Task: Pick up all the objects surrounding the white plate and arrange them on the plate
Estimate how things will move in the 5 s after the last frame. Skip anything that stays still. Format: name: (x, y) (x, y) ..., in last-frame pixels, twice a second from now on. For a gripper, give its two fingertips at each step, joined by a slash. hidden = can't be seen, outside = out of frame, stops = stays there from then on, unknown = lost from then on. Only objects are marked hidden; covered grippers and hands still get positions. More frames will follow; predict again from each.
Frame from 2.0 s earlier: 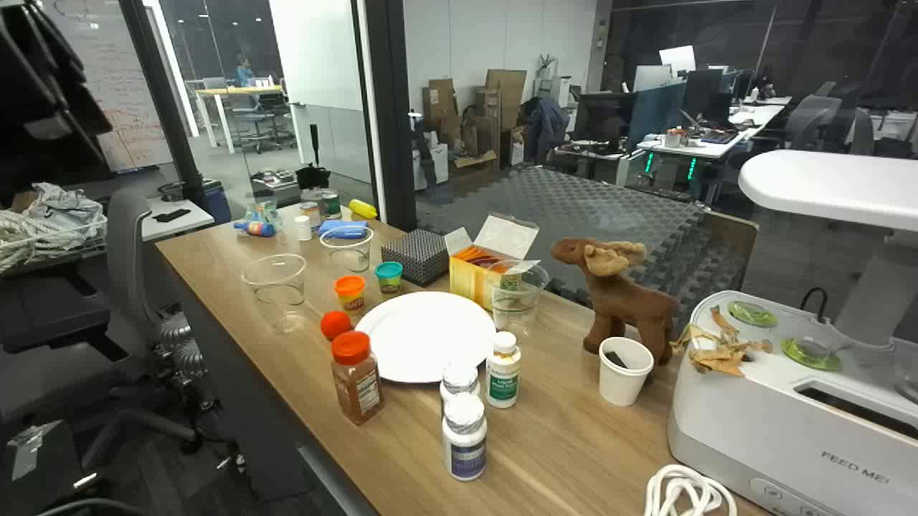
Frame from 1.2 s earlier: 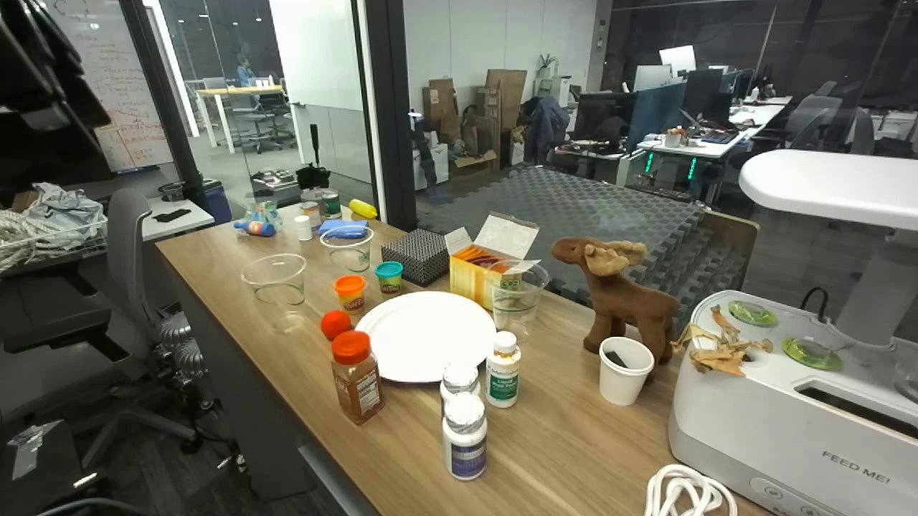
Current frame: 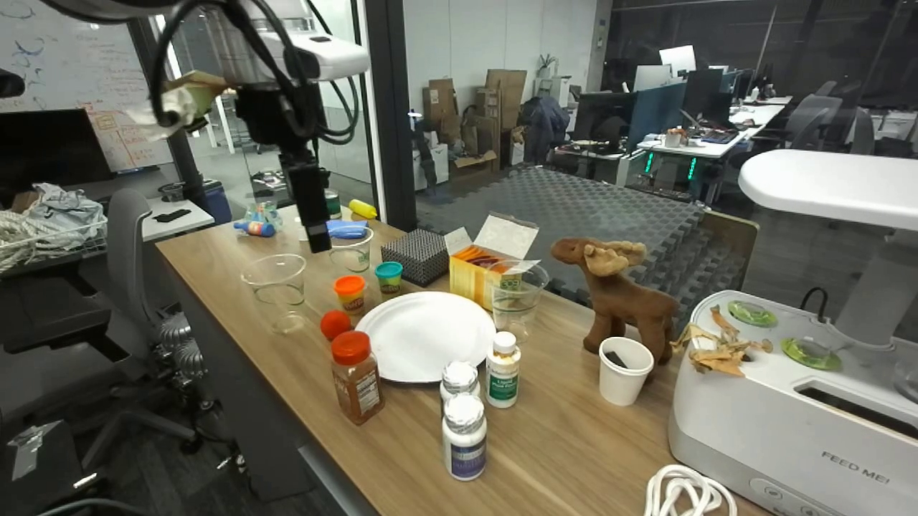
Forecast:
clear plastic cup: (350, 254) (350, 254) (350, 254) (350, 254) (350, 254) (351, 254) (356, 254) (362, 248) (366, 203) (324, 192) (261, 203)
gripper: (324, 248)/(312, 218) (361, 224)/(343, 203) (358, 232)/(339, 214) (357, 244)/(336, 226) (359, 262)/(338, 242) (363, 256)/(353, 246) (364, 253)/(362, 251) (370, 241)/(368, 239) (379, 183)/(377, 181) (330, 171)/(329, 168) (246, 186)/(246, 183)

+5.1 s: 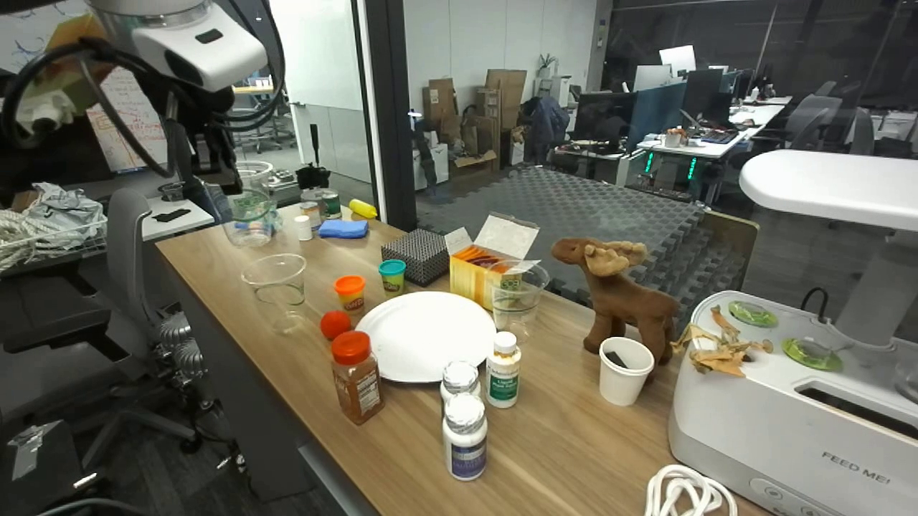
clear plastic cup: (245, 205) (234, 227) (260, 238) (266, 238) (273, 253) (278, 285) (278, 289) stops
gripper: (234, 192)/(234, 189) (227, 216)/(226, 212) (253, 228)/(253, 224) (267, 227)/(266, 224) (266, 231)/(265, 228) (263, 251)/(258, 233) (275, 268)/(261, 229) (283, 291)/(268, 257) (290, 296)/(275, 264) (294, 301)/(283, 280) (291, 300)/(290, 297)

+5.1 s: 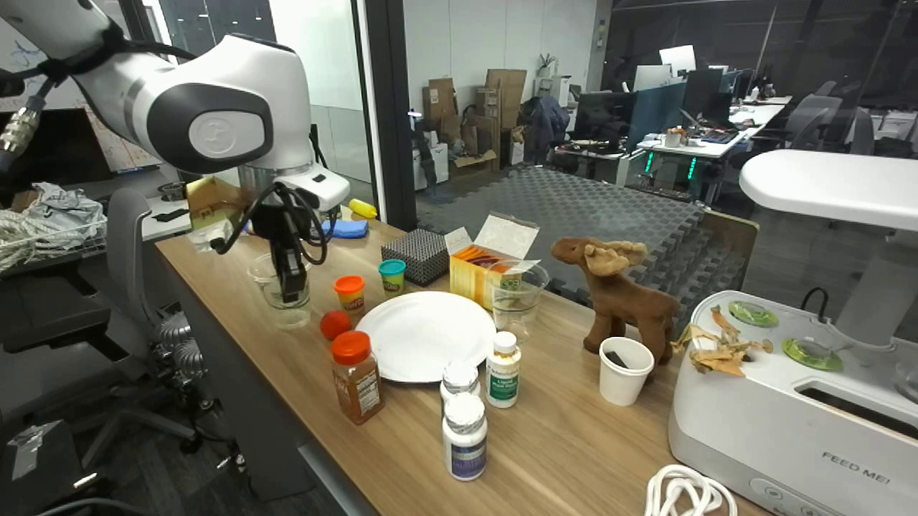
clear plastic cup: (285, 290) (289, 288) (304, 256) (368, 225) (441, 196) (484, 207) (516, 234) (512, 250) (513, 294) stops
clear plastic cup: (285, 292) (289, 292) (304, 260) (369, 230) (442, 201) (485, 213) (516, 239) (512, 255) (513, 297) stops
gripper: (291, 301)/(290, 299) (293, 296)/(291, 291) (301, 259)/(301, 256) (343, 221)/(343, 218) (434, 189)/(434, 186) (487, 217)/(488, 214) (508, 237)/(509, 233) (504, 249)/(505, 244) (506, 260)/(510, 229) (526, 267)/(522, 227) (493, 245)/(475, 216)

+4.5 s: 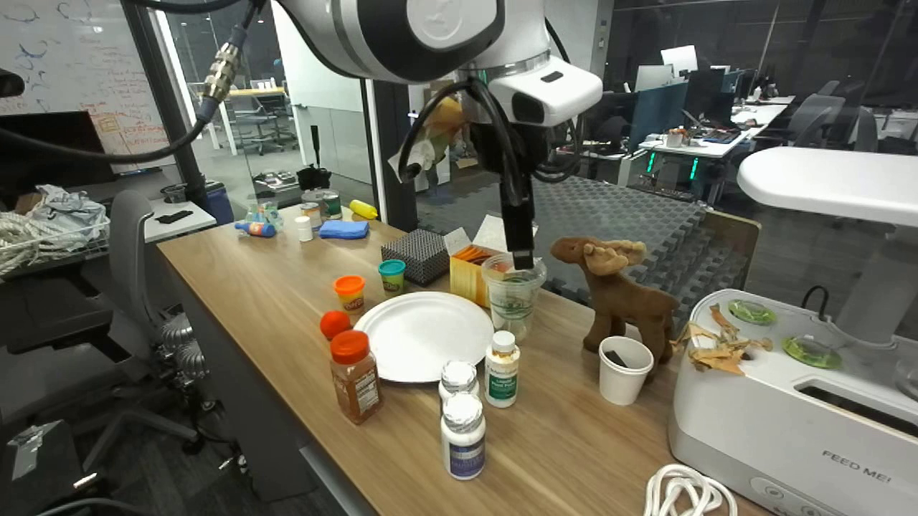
Play-Doh tub with teal lid: (393, 277) (393, 277) (393, 277) (393, 277) (393, 277) (393, 277) (393, 277) (396, 273) (402, 268) (429, 267) (441, 289)
gripper: (525, 267)/(522, 227) (498, 248)/(481, 218) (404, 218)/(379, 197) (360, 239)/(327, 223) (388, 257)/(351, 244) (405, 273)/(368, 258) (406, 277)/(370, 262) (403, 278)/(382, 268) (411, 268)/(393, 259) (437, 266)/(421, 256) (448, 289)/(432, 277)

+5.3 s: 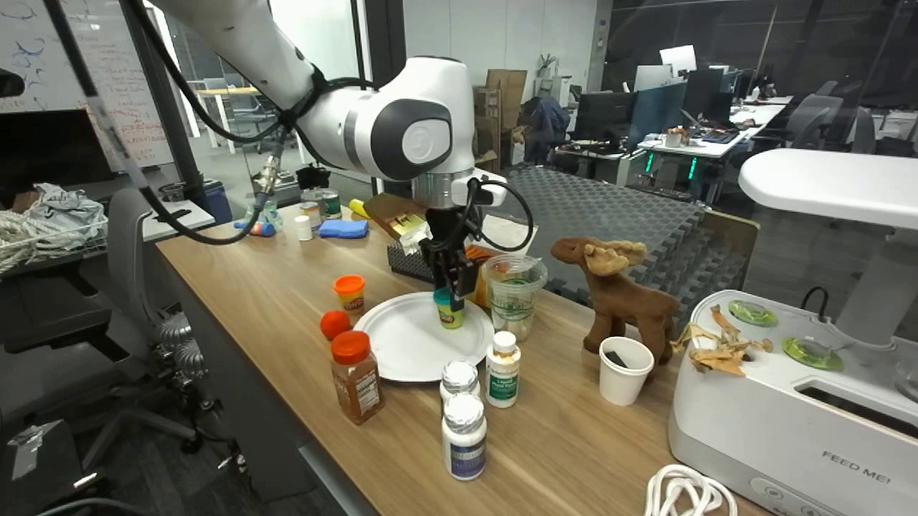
gripper: (456, 309)/(441, 295) (462, 315)/(442, 294) (457, 287)/(434, 264) (397, 267)/(379, 247) (352, 281)/(336, 264) (333, 286)/(314, 269) (340, 298)/(318, 279) (353, 309)/(330, 288) (359, 301)/(336, 280) (354, 301)/(340, 288) (357, 299)/(344, 287)

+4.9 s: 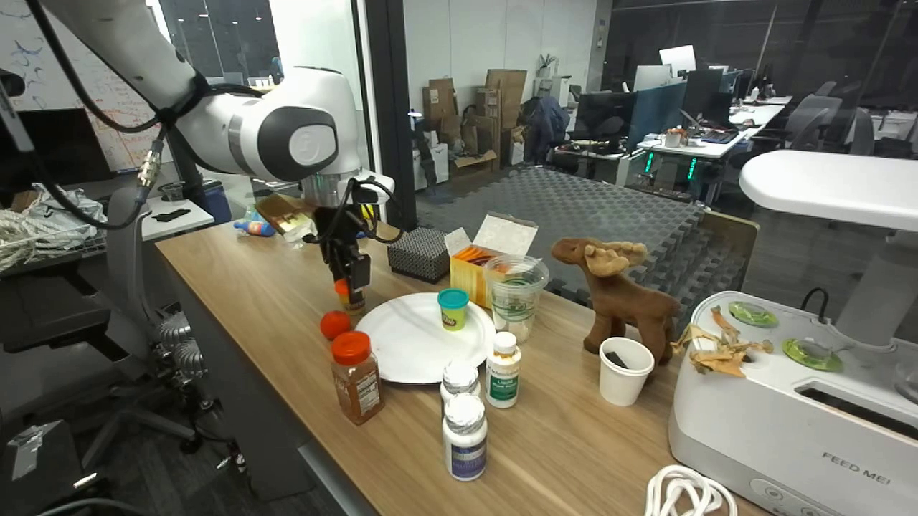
Play-Doh tub with orange lid: (350, 294) (375, 278) (410, 277) (418, 295) (421, 301) stops
gripper: (355, 301)/(342, 289) (379, 283)/(366, 271) (415, 284)/(404, 270) (419, 304)/(410, 289) (426, 310)/(418, 294) (428, 309)/(417, 289) (431, 300)/(416, 276) (454, 296)/(431, 273) (481, 327)/(443, 298) (495, 350)/(448, 316) (497, 354)/(449, 317)

